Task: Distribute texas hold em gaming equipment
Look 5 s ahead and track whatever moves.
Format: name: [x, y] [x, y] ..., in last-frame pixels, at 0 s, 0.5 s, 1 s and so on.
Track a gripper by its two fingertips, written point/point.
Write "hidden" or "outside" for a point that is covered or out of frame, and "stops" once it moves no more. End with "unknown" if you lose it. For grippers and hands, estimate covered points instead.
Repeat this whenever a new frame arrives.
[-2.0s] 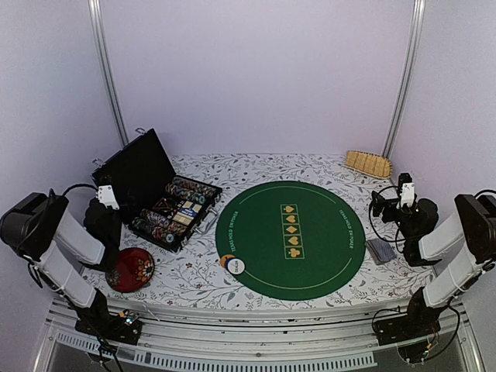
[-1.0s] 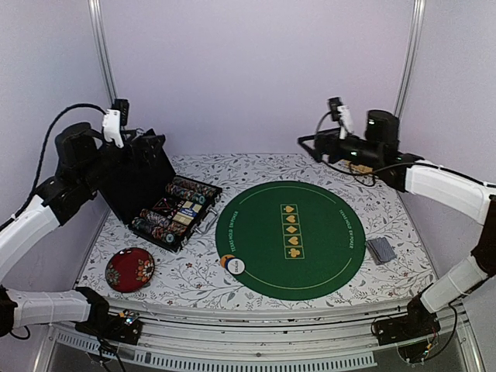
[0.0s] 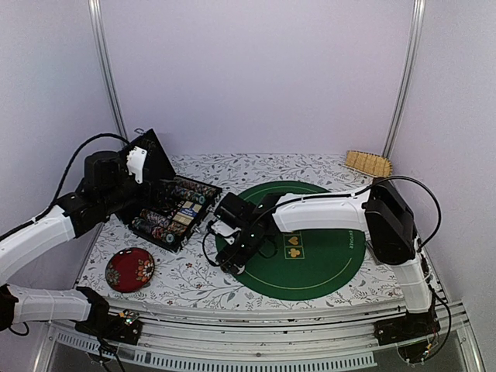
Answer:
white dealer button: [236, 267] hidden hidden hidden hidden hidden [244, 267] [264, 224] [331, 208] [340, 220] [341, 226]
robot's right gripper: [223, 271]/[242, 252] [227, 275]/[242, 260] [233, 272]/[243, 262] [235, 275]/[245, 264] [236, 277]/[247, 265] [238, 277]/[248, 267] [241, 275]/[251, 265] [258, 231]/[269, 224] [326, 209]/[338, 206] [334, 221]/[346, 218] [336, 229]/[347, 226]

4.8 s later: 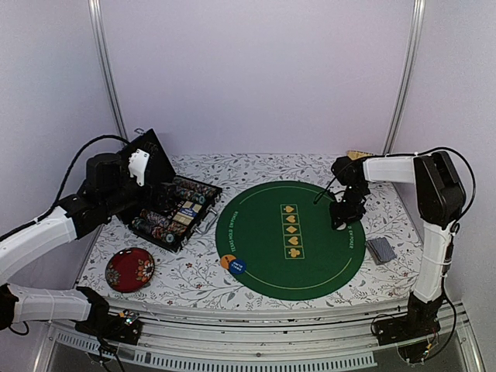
blue small blind button: [237, 267] [237, 267] hidden hidden hidden hidden [304, 294] stops
robot's left gripper: [150, 173]/[176, 187] [150, 173]/[176, 187] [150, 173]/[176, 187] [150, 174]/[176, 188] [150, 175]/[176, 189] [150, 175]/[176, 189] [150, 175]/[176, 189] [163, 181]/[186, 195] [221, 236]/[237, 260] [226, 252]/[238, 268] [225, 256]/[234, 267]
robot's right gripper: [335, 227]/[346, 224] [325, 233]/[347, 224] [225, 266]/[241, 241] [228, 272]/[239, 255] [231, 271]/[239, 260] [248, 278]/[256, 267] [292, 295]/[303, 286] [295, 293]/[317, 281] [302, 265]/[330, 252] [305, 270]/[331, 257] [303, 273]/[329, 258]

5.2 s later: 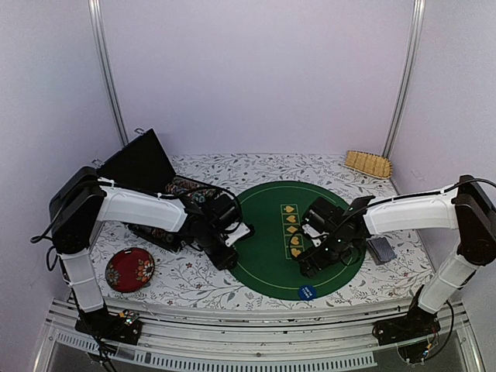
robot's left gripper: [226, 256]/[233, 266] [222, 231]/[231, 240] [221, 220]/[238, 236] [167, 186]/[188, 193] [159, 223]/[172, 226] [158, 231]/[171, 235] [160, 232]/[173, 237] [159, 232]/[176, 238] [161, 233]/[176, 239] [166, 233]/[180, 239] [172, 236]/[184, 240]
robot's right gripper: [303, 272]/[329, 258] [301, 268]/[327, 254] [299, 264]/[325, 250] [296, 261]/[322, 245] [295, 260]/[320, 244] [295, 262]/[320, 246] stops

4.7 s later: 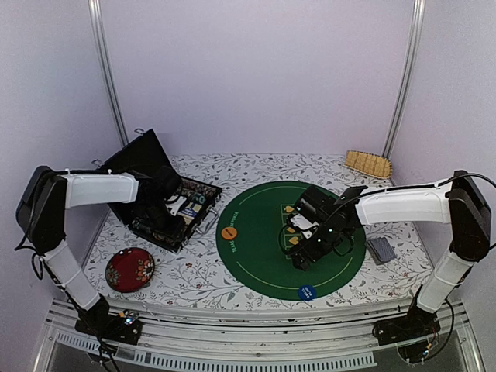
stack of red poker chips: [164, 236] hidden hidden hidden hidden [190, 185] [225, 191] hidden hidden hidden [257, 216]
green and white poker chip: hidden hidden hidden hidden hidden [188, 184] hidden hidden hidden hidden [201, 198]
robot's left gripper: [171, 236]/[183, 240] [171, 235]/[183, 240] [169, 235]/[179, 239] [169, 239]/[178, 243] [169, 237]/[177, 240] [188, 185]/[195, 184] [225, 194]/[229, 191] [226, 195]/[230, 192] [227, 195]/[230, 191] [227, 197]/[233, 192] [202, 198]/[211, 191]
robot's right gripper: [296, 265]/[319, 247] [296, 265]/[319, 248] [296, 266]/[319, 248] [295, 265]/[319, 248] [294, 264]/[317, 246] [270, 211]/[291, 187] [227, 213]/[234, 182] [223, 202]/[227, 178] [225, 199]/[227, 184] [232, 210]/[234, 195] [250, 223]/[253, 211]

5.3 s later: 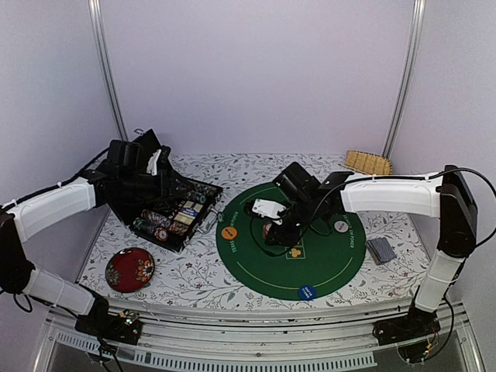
stack of red poker chips: [268, 230] [275, 234] [282, 241] [281, 263] [280, 280] stops
robot's left gripper: [181, 192]/[193, 187] [166, 174]/[182, 172] [162, 182]/[180, 182] [159, 181]/[177, 182] [159, 182]/[178, 182] [159, 182]/[178, 183] [157, 181]/[176, 182] [157, 181]/[176, 182] [155, 180]/[174, 181] [154, 181]/[174, 181] [152, 200]/[168, 202]
robot's right gripper: [267, 242]/[271, 230] [273, 248]/[279, 237] [292, 247]/[299, 238] [274, 281]/[280, 270] [279, 291]/[284, 281] [277, 290]/[283, 279] [277, 291]/[284, 278] [260, 283]/[274, 256] [221, 211]/[240, 193] [214, 217]/[231, 202] [231, 218]/[249, 201]

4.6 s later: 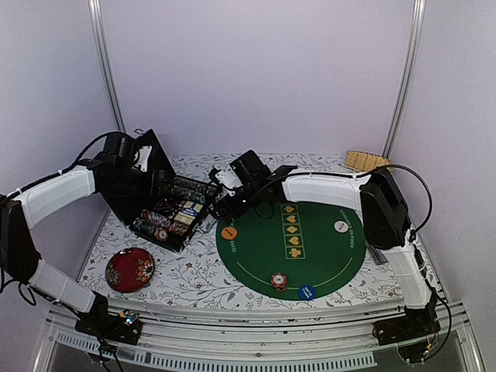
robot's left gripper: [154, 185]/[173, 186] [154, 204]/[169, 207] [151, 221]/[164, 222] [152, 228]/[165, 230] [155, 225]/[168, 228] [183, 194]/[201, 196] [190, 191]/[205, 194] [193, 194]/[209, 198] [190, 191]/[204, 195] [192, 192]/[205, 195] [195, 193]/[206, 196]
robot's right gripper: [215, 215]/[233, 201] [235, 216]/[253, 199] [242, 222]/[259, 204] [244, 223]/[262, 206] [244, 224]/[261, 207] [247, 224]/[264, 207] stops

